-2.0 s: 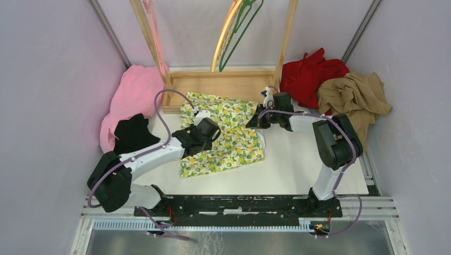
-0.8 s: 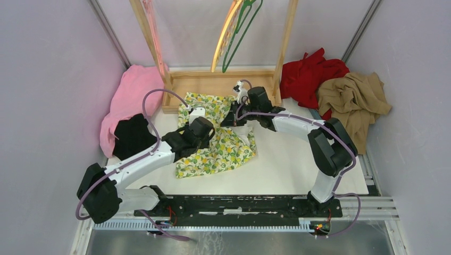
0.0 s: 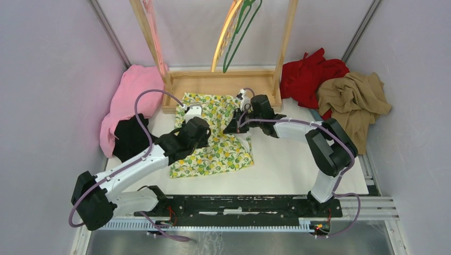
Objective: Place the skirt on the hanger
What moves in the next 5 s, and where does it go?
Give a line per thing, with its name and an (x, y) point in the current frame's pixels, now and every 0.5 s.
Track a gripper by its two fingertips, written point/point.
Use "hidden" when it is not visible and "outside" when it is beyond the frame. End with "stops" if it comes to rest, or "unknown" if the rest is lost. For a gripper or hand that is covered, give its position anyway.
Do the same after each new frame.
pink wire hanger: (155, 31) (155, 31) (155, 31) (155, 31) (155, 31) (155, 31) (155, 31) (155, 31) (158, 33) (162, 39) (174, 76)
robot's left gripper: (197, 137)/(205, 137) (197, 139)/(206, 139) (199, 114)/(212, 113) (161, 75)/(180, 70) (166, 52)/(182, 48) (160, 45)/(176, 41) (155, 45)/(170, 40) (157, 46)/(169, 43) (166, 42)/(166, 42) (160, 36)/(160, 36) (170, 80)/(170, 80)
robot's right gripper: (224, 132)/(224, 132) (240, 135)/(240, 135) (251, 129)/(265, 128) (259, 126)/(270, 124) (260, 132)/(266, 131) (259, 134)/(265, 133) (258, 134)/(263, 133) (257, 134)/(263, 133) (257, 135)/(262, 134) (256, 135)/(261, 134) (257, 131)/(263, 129)

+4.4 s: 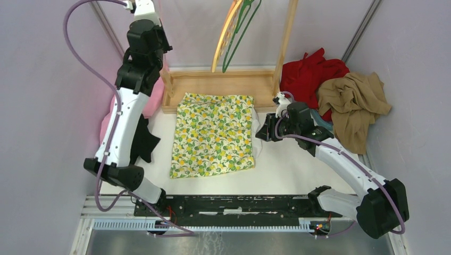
pink wire hanger: (160, 35) (172, 71) (184, 107) (185, 127) (183, 128) (181, 129) (180, 129) (180, 129) (185, 129) (194, 131) (223, 147)
robot's left gripper: (160, 34)/(160, 34) (168, 75)/(168, 75) (174, 116)/(174, 116) (178, 146)/(178, 146) (179, 143)/(179, 143) (181, 140)/(181, 140) (182, 140)/(182, 140) (183, 139)/(183, 139) (185, 140)/(185, 140) (182, 130)/(188, 130) (180, 125)/(185, 125)
robot's right gripper: (256, 135)/(261, 134) (258, 132)/(263, 130) (248, 126)/(252, 122) (224, 119)/(230, 116) (187, 111)/(196, 106) (184, 122)/(194, 117) (183, 119)/(195, 114) (178, 113)/(189, 109) (185, 110)/(187, 109) (190, 111)/(190, 111) (213, 127)/(213, 127)

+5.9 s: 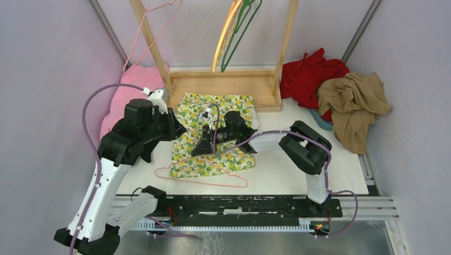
pink wire hanger: (203, 171) (203, 175) (206, 165) (213, 157) (223, 143) (225, 136) (226, 134) (228, 130) stops
robot's left gripper: (183, 129)/(186, 129) (185, 139)/(186, 139) (185, 142)/(186, 142) (186, 144)/(187, 144) (205, 164)/(205, 164) (216, 167)/(219, 168) (219, 165)/(221, 166) (222, 164)/(223, 164) (217, 175)/(218, 175) (213, 175)/(216, 176) (235, 160)/(245, 164)
robot's right gripper: (192, 154)/(192, 154) (198, 160)/(198, 160) (202, 152)/(202, 152) (211, 144)/(211, 144) (219, 132)/(219, 132) (221, 128)/(221, 128) (220, 126)/(220, 126) (221, 119)/(221, 119) (223, 117)/(223, 117) (225, 120)/(225, 120) (224, 124)/(224, 124)

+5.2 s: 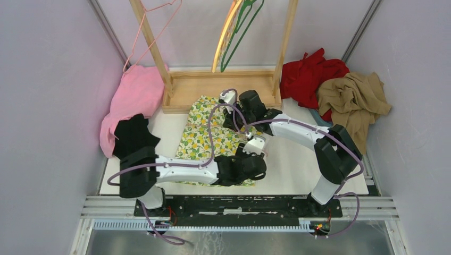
pink wire hanger: (229, 130) (230, 131) (233, 131) (232, 131) (232, 132) (233, 134) (234, 135) (232, 136) (230, 136) (230, 138) (231, 140)
robot's left gripper: (244, 157)/(255, 162) (253, 151)/(263, 156) (251, 151)/(260, 156) (250, 150)/(254, 152) (243, 146)/(244, 146) (228, 136)/(230, 137) (210, 133)/(212, 133) (203, 126)/(205, 126) (205, 144)/(212, 146) (203, 146)/(223, 150) (214, 146)/(227, 148)

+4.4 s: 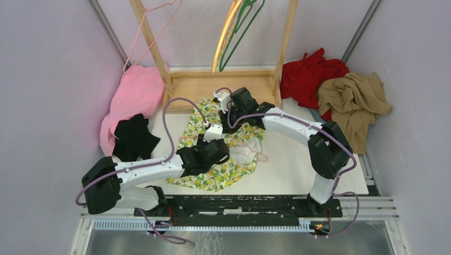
lemon-print skirt: (217, 147) (216, 147) (215, 148) (213, 149) (213, 155) (216, 164) (221, 168) (229, 172) (232, 176) (233, 171) (235, 166)
pink wire hanger: (230, 138) (231, 140) (231, 142) (230, 142) (229, 145) (225, 153) (226, 160) (233, 161) (236, 162) (240, 155) (242, 151)
robot's left gripper: (205, 148)/(216, 150) (210, 145)/(229, 149) (215, 147)/(215, 147) (205, 137)/(205, 137) (214, 144)/(214, 144) (228, 168)/(228, 168) (243, 177)/(244, 178) (260, 180)/(263, 181) (263, 182)/(271, 186) (237, 200)/(244, 206) (229, 189)/(236, 193)
robot's right gripper: (222, 131)/(222, 131) (224, 134)/(224, 134) (223, 135)/(223, 135) (223, 135)/(223, 135) (223, 136)/(223, 136) (216, 150)/(216, 150) (216, 156)/(216, 156) (225, 157)/(225, 157) (228, 158)/(228, 158) (242, 139)/(242, 139) (240, 142)/(240, 142)

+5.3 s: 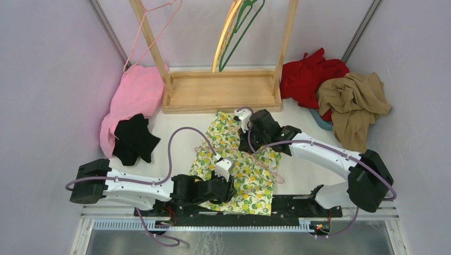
lemon-print skirt: (236, 166) (236, 167) (233, 157) (229, 146) (230, 145) (227, 144) (228, 143) (229, 143) (230, 141) (231, 133) (231, 129)
pink wire hanger: (241, 156) (249, 168) (243, 154) (236, 138) (234, 135) (235, 125) (236, 125) (236, 125) (239, 121) (243, 111) (241, 106)
robot's left gripper: (230, 187)/(236, 191) (227, 185)/(232, 188) (230, 190)/(234, 192) (221, 174)/(226, 175) (206, 174)/(219, 177) (208, 168)/(219, 171) (209, 158)/(226, 160) (202, 149)/(216, 148) (201, 144)/(203, 143) (202, 152)/(213, 149) (208, 143)/(216, 140)
robot's right gripper: (240, 149)/(240, 149) (242, 160)/(242, 160) (244, 155)/(244, 155) (231, 124)/(231, 124) (231, 129)/(231, 129) (231, 109)/(231, 109) (233, 111)/(233, 111) (234, 111)/(234, 111) (236, 111)/(236, 111) (244, 94)/(244, 94) (243, 94)/(243, 94)

